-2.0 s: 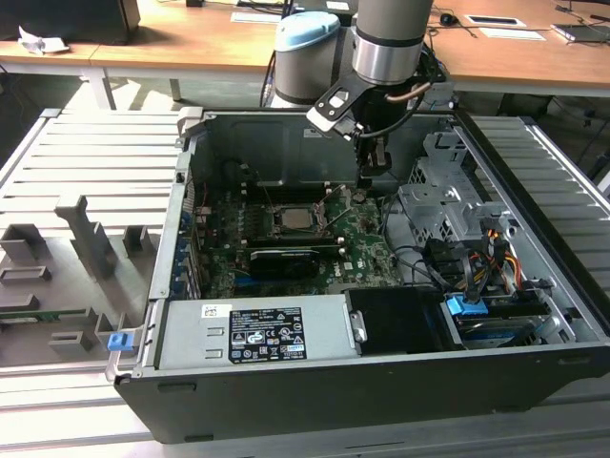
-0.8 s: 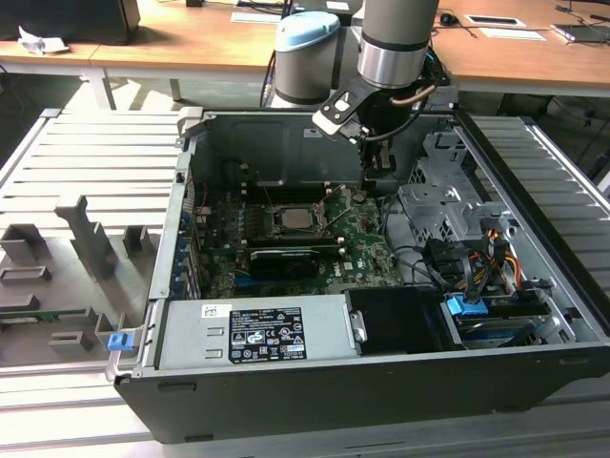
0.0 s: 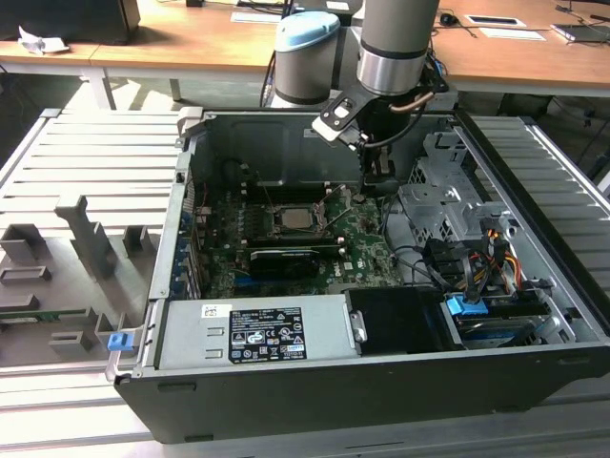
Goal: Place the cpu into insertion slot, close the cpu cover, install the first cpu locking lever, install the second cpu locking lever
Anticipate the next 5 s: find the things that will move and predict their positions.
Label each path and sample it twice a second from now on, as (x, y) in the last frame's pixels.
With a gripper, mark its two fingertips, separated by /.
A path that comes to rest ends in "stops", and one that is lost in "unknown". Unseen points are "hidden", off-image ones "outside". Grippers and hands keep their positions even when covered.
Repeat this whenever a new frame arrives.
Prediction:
metal cpu cover: (334, 206) (334, 206) (334, 206) (334, 206) (333, 205) (331, 204) (330, 204) (328, 203) (324, 203) (321, 203) (317, 203)
gripper: (366, 196)/(366, 195) (366, 196)/(366, 196) (360, 197)/(360, 197) (359, 201)/(359, 200) (356, 203)/(356, 202) (353, 203)/(352, 203) (351, 203)/(351, 203) (348, 203)/(348, 203) (345, 203)/(345, 203) (338, 203)/(338, 203) (327, 204)/(327, 204)

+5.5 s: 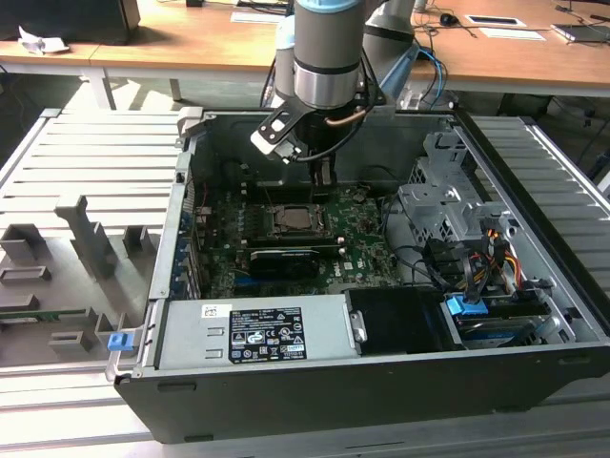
metal cpu cover: (314, 202) (310, 205) (306, 209) (302, 212) (299, 214) stops
gripper: (318, 205)/(318, 205) (315, 209)/(315, 209) (308, 212)/(308, 212) (300, 215)/(300, 215) (295, 218)/(295, 218) (291, 219)/(291, 219) (288, 221)/(288, 221) (288, 223)/(288, 223) (289, 224)/(289, 224) (291, 220)/(291, 220) (295, 219)/(295, 219)

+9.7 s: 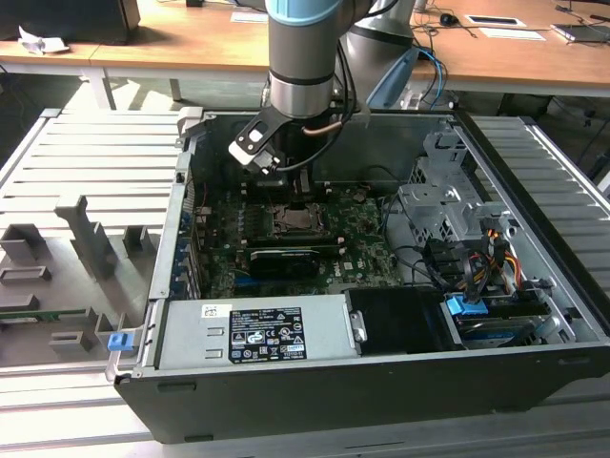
gripper: (296, 212)/(296, 211) (296, 211)/(296, 210) (296, 209)/(296, 208) (297, 205)/(296, 205) (297, 201)/(297, 201) (297, 198)/(297, 198) (297, 196)/(297, 196) stops

